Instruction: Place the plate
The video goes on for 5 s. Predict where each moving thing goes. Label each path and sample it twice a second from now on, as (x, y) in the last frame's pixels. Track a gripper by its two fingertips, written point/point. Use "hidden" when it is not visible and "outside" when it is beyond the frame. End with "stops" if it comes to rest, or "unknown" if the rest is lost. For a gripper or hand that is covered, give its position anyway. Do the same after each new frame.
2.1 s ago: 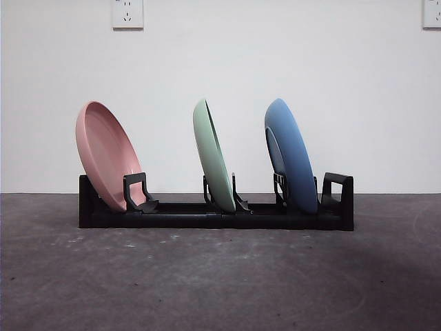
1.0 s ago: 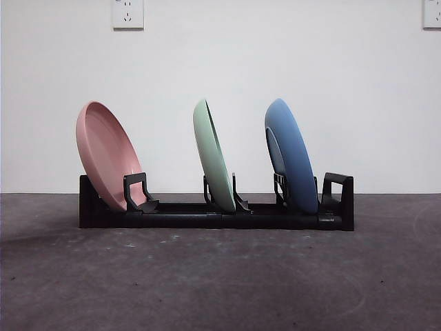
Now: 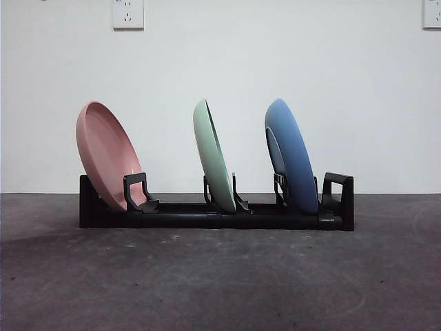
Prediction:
blue plate: (291, 156) (291, 156) (291, 156) (291, 156) (291, 157) (291, 125) (334, 47) (346, 55) (314, 135) (269, 232) (249, 265)
right gripper: outside outside (271, 57)/(309, 104) (261, 89)/(290, 118) (270, 109)/(276, 110) (276, 74)/(281, 74) outside outside outside (175, 268)/(185, 257) (166, 204)/(203, 193)

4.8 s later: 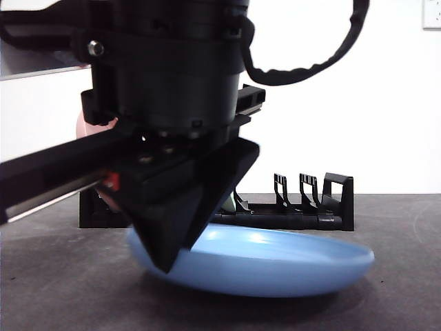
blue plate: (250, 259) (248, 277) stops
pink plate: (110, 157) (110, 157) (110, 157) (110, 157) (110, 157) (110, 157) (110, 157) (107, 156) (102, 139) (98, 109) (101, 46)
left gripper: outside outside (44, 14)/(96, 2) (89, 57)/(143, 49) (75, 75)/(117, 100) (81, 99)/(109, 121) (86, 107)/(97, 117) (83, 108)/(87, 113) (82, 89)/(86, 95) (74, 60)/(78, 65) outside
right gripper: (165, 272)/(183, 252) (172, 89)/(238, 91) (338, 2)/(379, 27) outside (407, 0)/(419, 34) (410, 0)/(421, 39) (410, 0)/(422, 39) (410, 0)/(422, 39) (408, 0)/(419, 36) (406, 0)/(417, 34) (404, 0)/(414, 31)

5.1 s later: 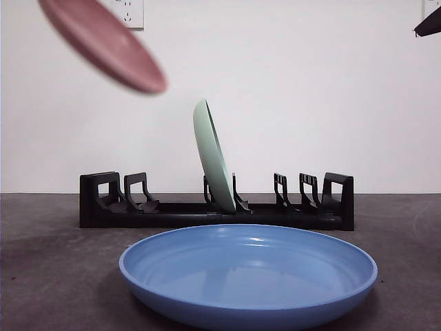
pink plate: (102, 37) (155, 2) (137, 13) (174, 160) (216, 209) (242, 238) (246, 257) stops
left gripper: outside outside outside (109, 143)/(116, 141) (140, 187)/(148, 184) (157, 214)/(165, 212) (151, 214)/(181, 201) (122, 159)/(192, 118) (92, 59)/(162, 0) outside outside
right gripper: (404, 0)/(414, 31) (404, 0)/(414, 31) (404, 0)/(414, 31) (404, 0)/(414, 31) (404, 0)/(415, 32) (404, 0)/(416, 32) (404, 0)/(416, 32) (404, 0)/(415, 31) (400, 0)/(411, 27) (361, 0)/(377, 22) (270, 4)/(296, 35)

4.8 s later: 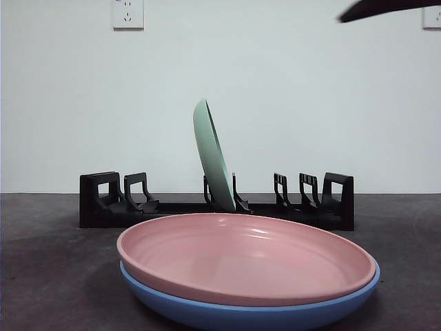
green plate: (214, 156) (214, 156) (214, 156) (213, 155) (214, 133) (229, 79) (293, 34) (321, 27) (307, 97) (283, 174) (267, 227)
right gripper: (317, 0)/(339, 19) (213, 10)/(244, 55) (183, 66)/(211, 99) (188, 93)/(202, 106) (195, 84)/(201, 84) (200, 33)/(207, 32) outside outside outside (213, 162)/(223, 150) (194, 227)/(204, 214)

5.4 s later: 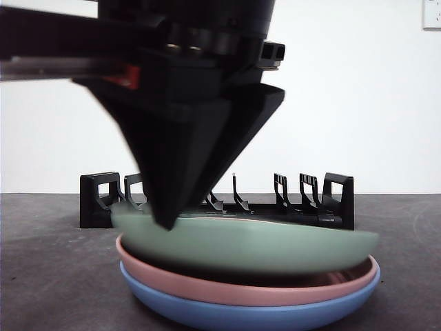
green plate: (245, 241) (251, 250) stops
right gripper: (167, 230)/(181, 215) (110, 59)/(213, 71) outside outside outside outside outside outside outside outside outside

